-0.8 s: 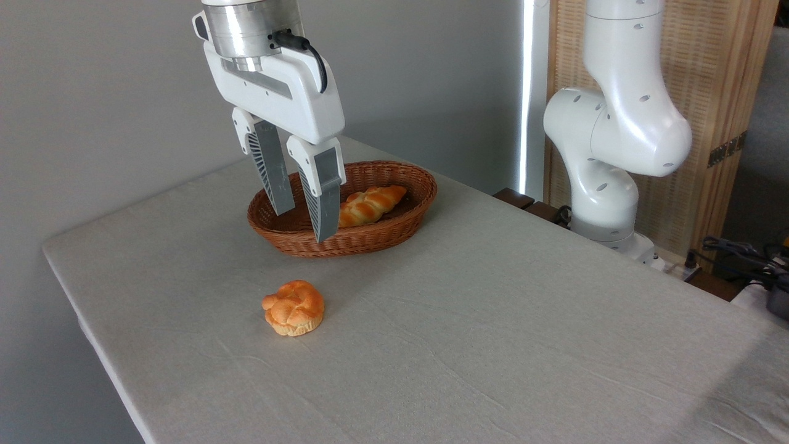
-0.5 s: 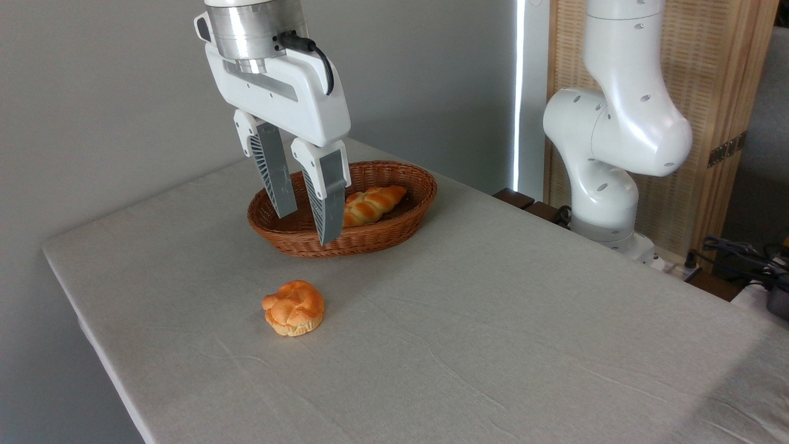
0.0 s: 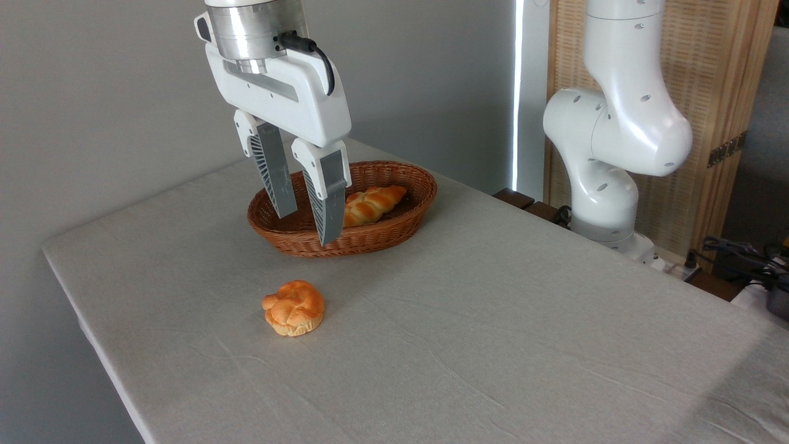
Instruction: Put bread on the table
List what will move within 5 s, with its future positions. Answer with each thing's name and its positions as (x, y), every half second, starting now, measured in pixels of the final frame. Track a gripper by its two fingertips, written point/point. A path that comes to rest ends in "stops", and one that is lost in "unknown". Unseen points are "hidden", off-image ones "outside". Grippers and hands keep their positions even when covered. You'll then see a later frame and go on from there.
robot gripper: (287, 215)/(330, 243) (288, 215)/(330, 243) (288, 215)/(330, 243) (287, 209)/(329, 237) (293, 198)/(334, 226) (302, 175)/(332, 203) (325, 175)/(341, 203) (345, 192)/(356, 221) (350, 200)/(359, 226) (349, 203)/(356, 223) (348, 205)/(352, 220)

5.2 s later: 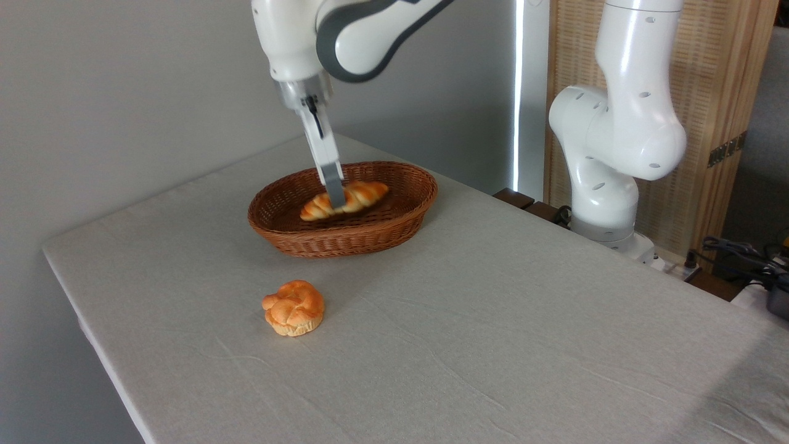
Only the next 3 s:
long braided bread: (344, 201) (318, 163) (361, 273) (365, 312) (366, 328) stops
robot gripper: (334, 195)/(338, 207) (311, 159)/(317, 170) (350, 264)/(357, 280) (348, 284)/(359, 310) (335, 269)/(355, 298) (313, 231)/(348, 259) (296, 200)/(341, 227)

